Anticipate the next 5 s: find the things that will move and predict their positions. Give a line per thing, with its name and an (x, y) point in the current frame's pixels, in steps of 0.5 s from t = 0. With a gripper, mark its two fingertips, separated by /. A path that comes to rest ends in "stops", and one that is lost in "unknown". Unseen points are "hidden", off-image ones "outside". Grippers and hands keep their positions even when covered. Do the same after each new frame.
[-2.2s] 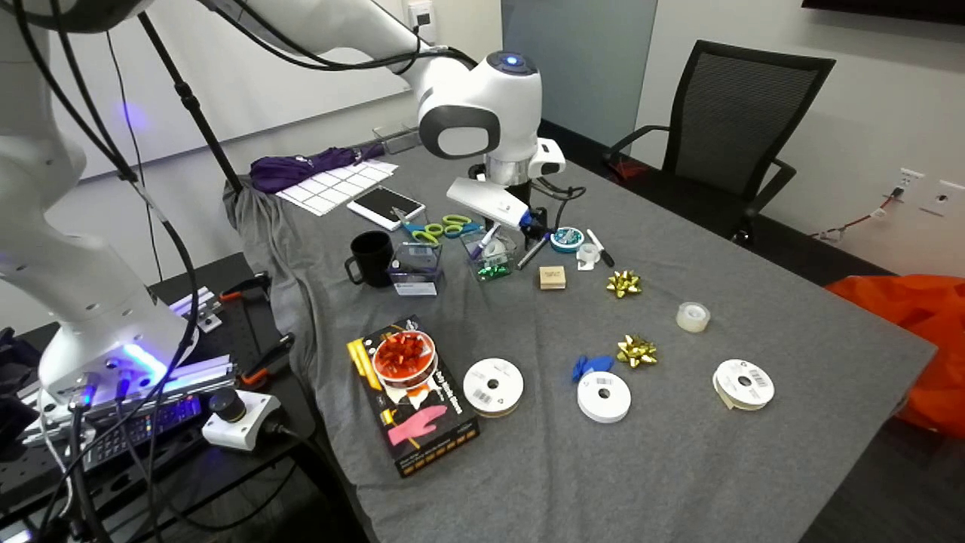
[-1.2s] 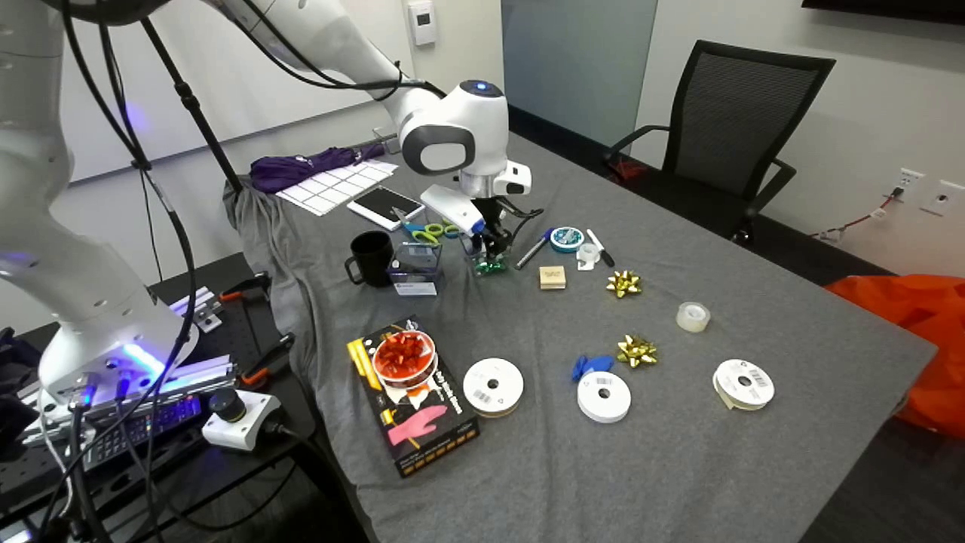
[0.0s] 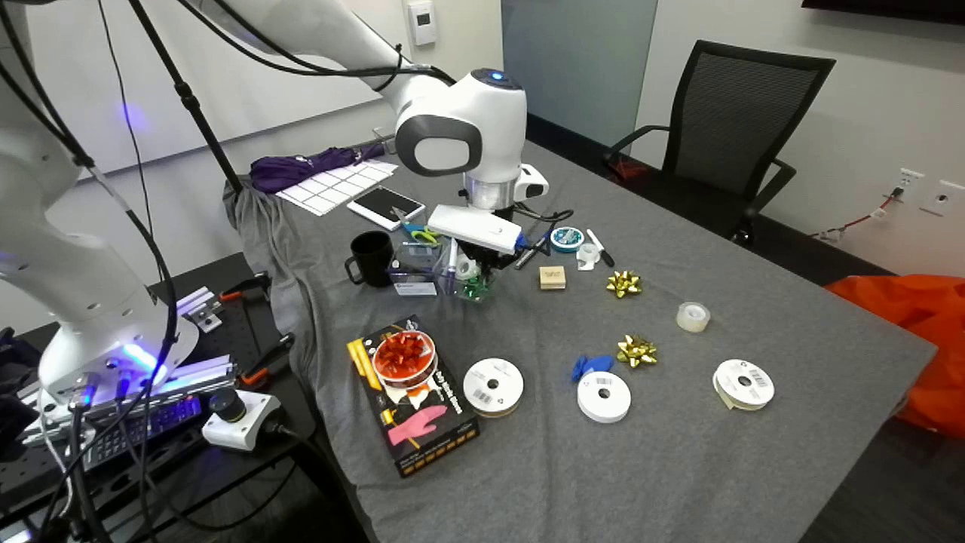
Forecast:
clear plastic organizer: (466, 278) (465, 299) (474, 314) (477, 314) (477, 314) (477, 314) (476, 313) (463, 315) stops
white marker with purple cap: (451, 267) (449, 287) (456, 301) (460, 303) (460, 303) (460, 303) (459, 303) (450, 303) (449, 304) (453, 305) (458, 306)
green gift bow: (473, 287) (473, 309) (483, 325) (485, 327) (485, 327) (485, 327) (485, 326) (476, 328) (473, 329) (476, 331) (479, 334)
small white tape roll: (466, 270) (465, 290) (471, 307) (473, 311) stops
gripper: (489, 279)/(487, 278) (491, 300)/(488, 300) (499, 317)/(496, 316) (517, 305)/(489, 302) (519, 266)/(472, 262) (491, 276)/(445, 270) (467, 284)/(440, 280) (458, 283)/(450, 282) (458, 282)/(450, 281) (468, 281)/(442, 277) (470, 281)/(440, 276)

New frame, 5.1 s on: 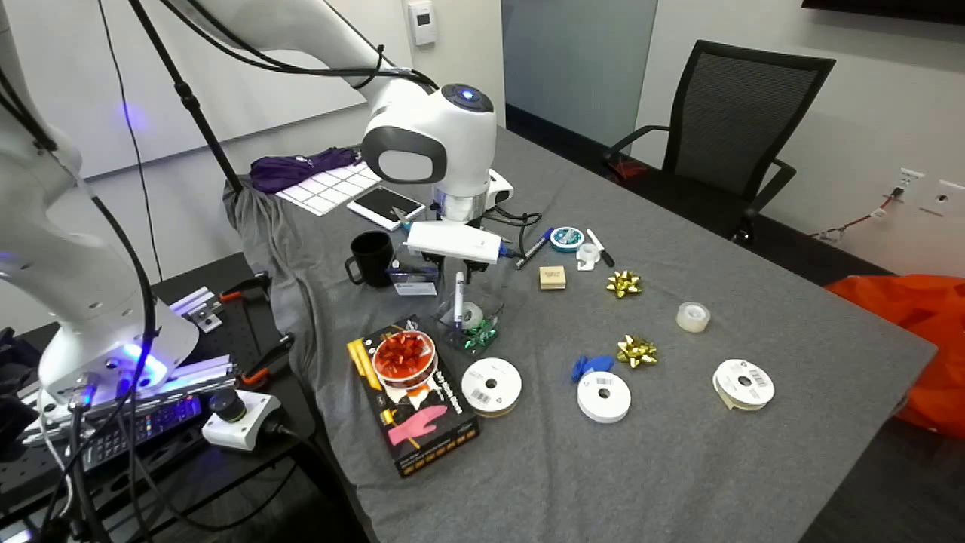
white marker with purple cap: (458, 306) (455, 306) (456, 306) (458, 306) (458, 306) (458, 306) (458, 306) (457, 305) (455, 283) (454, 261) (462, 218)
gripper: (469, 281)/(442, 276) (457, 280)/(454, 279) (459, 279)/(454, 279) (472, 276)/(443, 274) (483, 277)/(436, 277) (475, 278)/(429, 278) (470, 279)/(437, 279) (463, 282)/(454, 282) (463, 280)/(455, 280) (463, 241)/(455, 240) (475, 188)/(467, 186)

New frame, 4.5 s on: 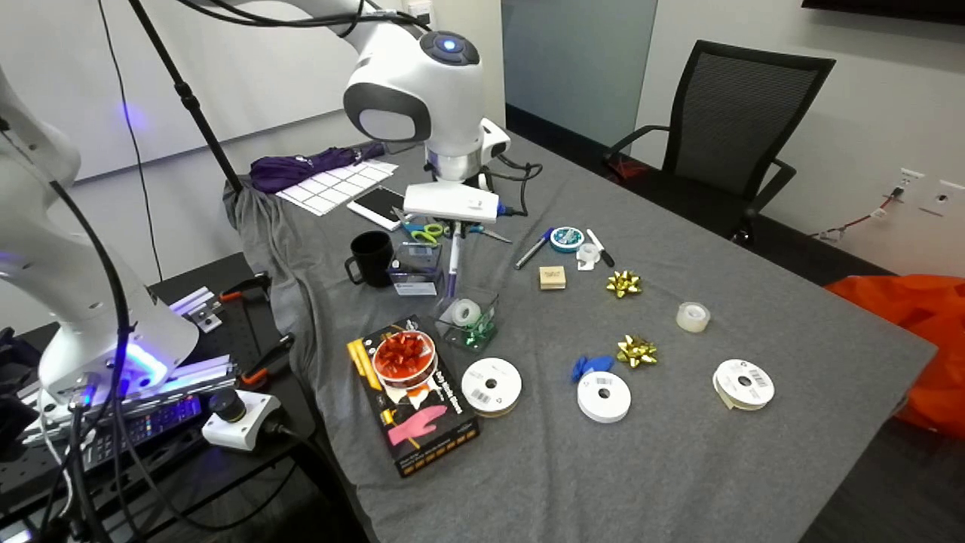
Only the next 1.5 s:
white marker with purple cap: (454, 259) (463, 215) (476, 243) (485, 257)
gripper: (463, 237)/(455, 236) (476, 186)/(469, 184) (499, 220)/(493, 218) (510, 247)/(505, 244)

